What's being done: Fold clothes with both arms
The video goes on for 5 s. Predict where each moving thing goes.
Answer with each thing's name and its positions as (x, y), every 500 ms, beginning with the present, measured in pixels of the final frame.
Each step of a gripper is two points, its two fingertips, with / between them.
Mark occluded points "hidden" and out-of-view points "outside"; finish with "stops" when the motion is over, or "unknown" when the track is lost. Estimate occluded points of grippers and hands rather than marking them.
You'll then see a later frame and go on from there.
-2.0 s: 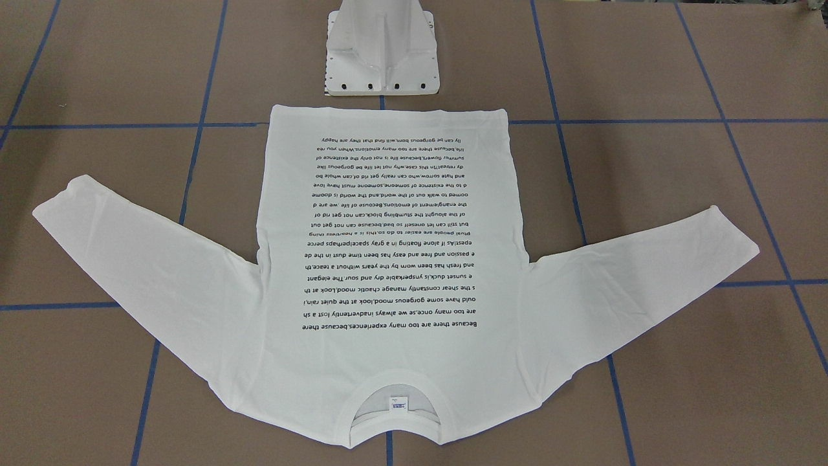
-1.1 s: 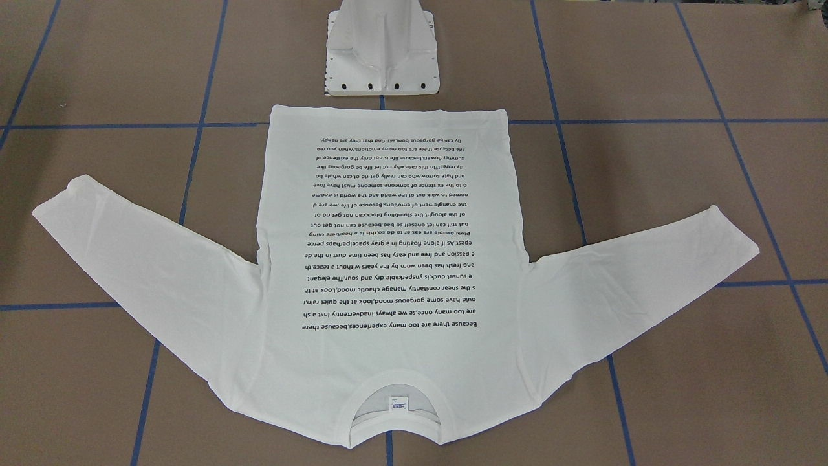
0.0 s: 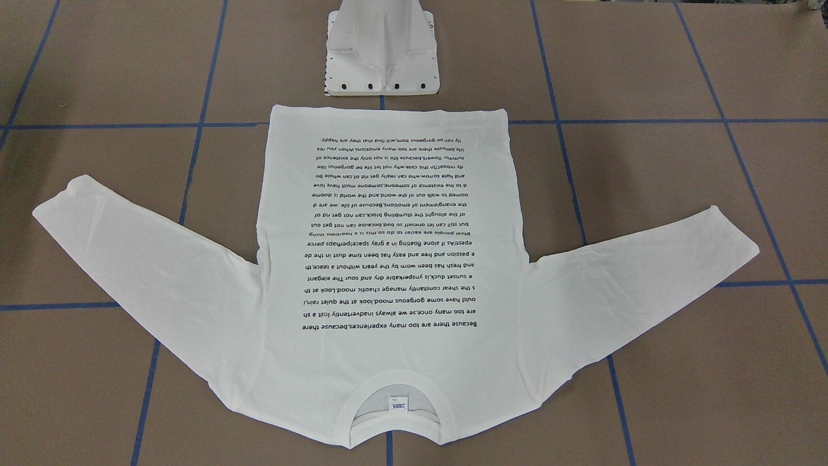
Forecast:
white long-sleeve shirt with black text: (392, 278) (392, 278) (392, 278) (392, 278) (392, 278) (392, 278) (392, 278) (392, 277) (393, 277) (398, 277) (412, 278)
robot's right gripper: outside outside (28, 205)/outside (59, 207)/(11, 211) (60, 205)/(13, 209) (67, 204)/(25, 207) (63, 206)/(35, 208) (55, 208)/(49, 208) (62, 205)/(60, 205) (103, 199)/(101, 200) (206, 203)/(204, 204)

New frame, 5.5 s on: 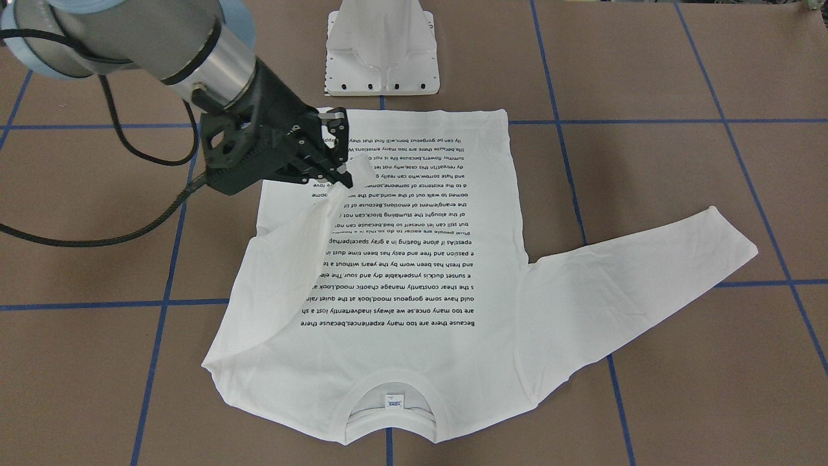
robot's left gripper: outside outside outside outside outside outside outside/(796, 231) (791, 224)/(751, 226) (759, 223)/(722, 228) (747, 228)/(709, 230) (744, 231)/(704, 228)
robot's right gripper: (350, 184)/(348, 185) (425, 186)/(422, 187) (451, 233)/(449, 234) (485, 257)/(481, 258) (520, 242)/(480, 259) (499, 236)/(451, 249) (382, 246)/(330, 250) (245, 237)/(187, 244) (181, 226)/(121, 236) (171, 216)/(111, 227) (172, 213)/(112, 224)

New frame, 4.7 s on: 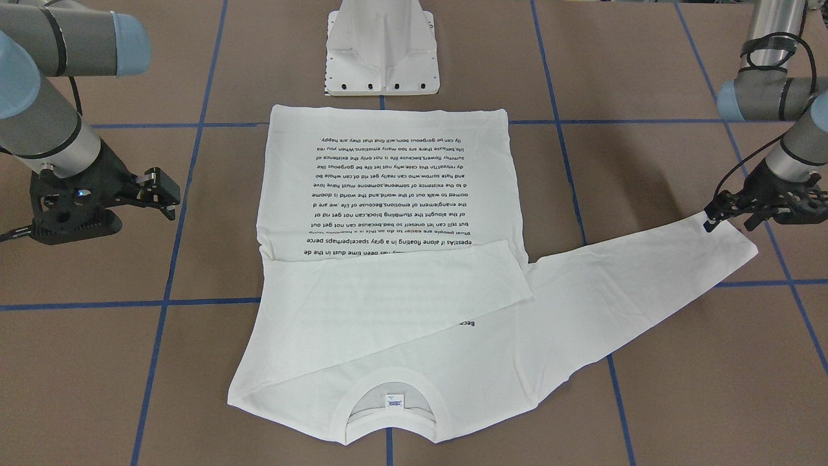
robot's left gripper: (744, 230)/(705, 230) (745, 230)/(705, 226) (754, 227)/(714, 223) (758, 229)/(718, 225) (768, 234)/(727, 232) (769, 234)/(727, 233) (767, 234)/(726, 232) (765, 233)/(724, 231) (760, 232)/(719, 230) (755, 232)/(715, 229) (747, 233)/(720, 231)

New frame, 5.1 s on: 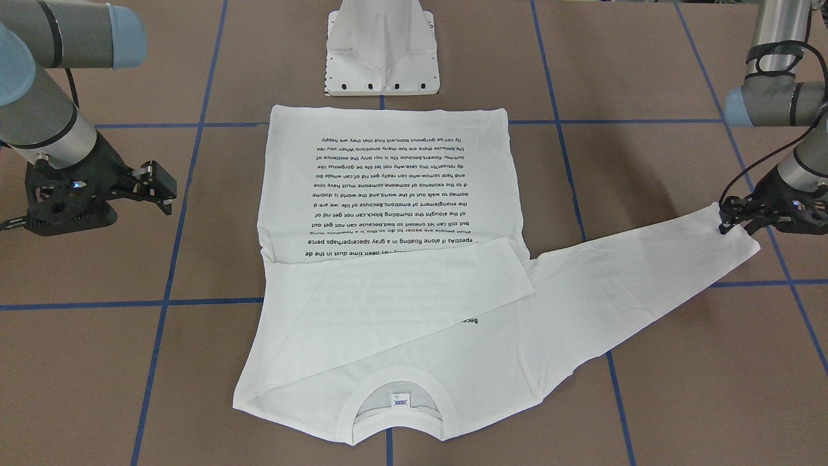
white long-sleeve shirt with black text: (435, 278) (435, 278) (434, 278) (432, 278) (417, 278) (400, 278) (396, 278) stops
robot's left gripper: (745, 233)/(720, 231) (732, 230)/(724, 229) (723, 227)/(722, 227) (696, 239)/(694, 238) (572, 242)/(571, 242) (441, 219)/(439, 219) (382, 181)/(380, 181) (362, 177)/(360, 177) (332, 225)/(331, 225) (307, 222)/(306, 221) (300, 216)/(299, 215)
robot's right gripper: (168, 211)/(108, 221) (167, 211)/(107, 221) (166, 211)/(106, 222) (151, 211)/(90, 221) (123, 202)/(62, 210) (99, 202)/(40, 210) (93, 204)/(34, 211) (93, 211)/(34, 217) (95, 216)/(37, 222) (101, 225)/(42, 231) (103, 226)/(44, 232)

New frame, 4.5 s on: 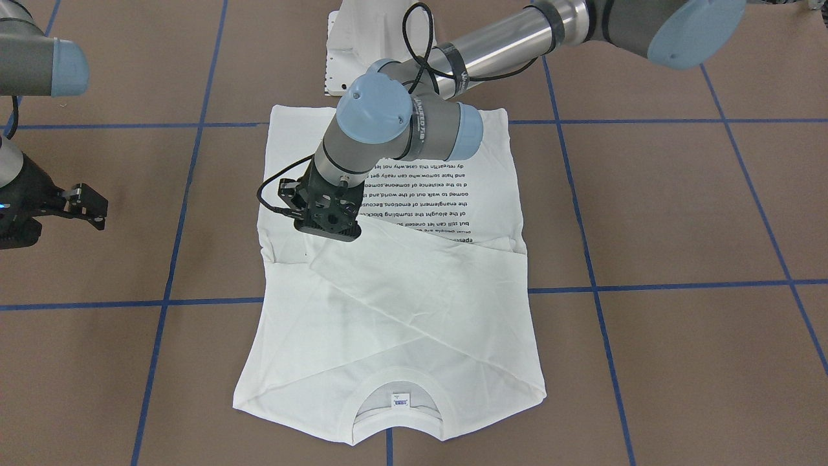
robot's left gripper: (306, 221)/(305, 220) (300, 216)/(298, 215) (302, 218)/(269, 207) (331, 226)/(283, 211) (406, 225)/(361, 214) (484, 191)/(439, 185) (518, 162)/(474, 158) (525, 157)/(481, 153) stops
robot's right gripper: (101, 225)/(42, 231) (103, 226)/(44, 232) (108, 226)/(49, 233) (122, 224)/(66, 231) (167, 203)/(116, 207) (190, 173)/(141, 176) (244, 148)/(199, 148) (285, 122)/(244, 121) (298, 114)/(259, 113) (296, 116)/(261, 115) (293, 118)/(262, 117)

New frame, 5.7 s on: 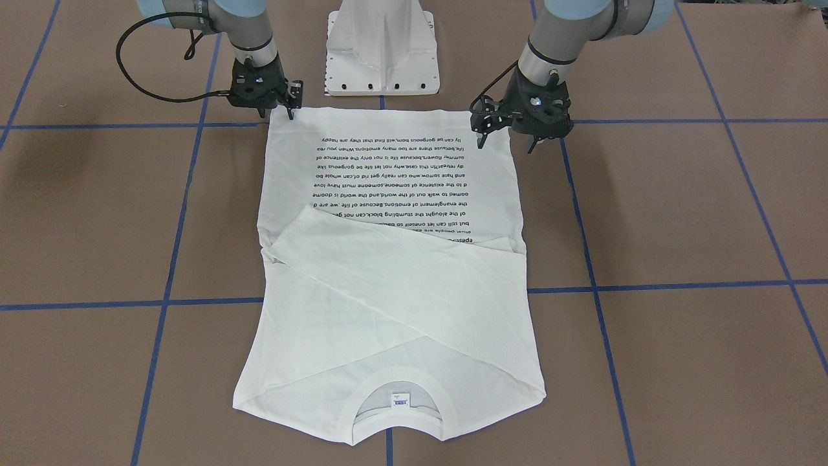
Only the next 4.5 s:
robot's left gripper: (525, 152)/(481, 147) (525, 152)/(480, 147) (525, 151)/(481, 147) (546, 145)/(504, 143) (533, 122)/(495, 123) (522, 116)/(486, 118) (521, 119)/(488, 121) (514, 120)/(487, 121) (511, 121)/(489, 123) (507, 122)/(492, 123)
robot's right gripper: (291, 118)/(265, 116) (287, 117)/(272, 116) (282, 115)/(280, 115) stops

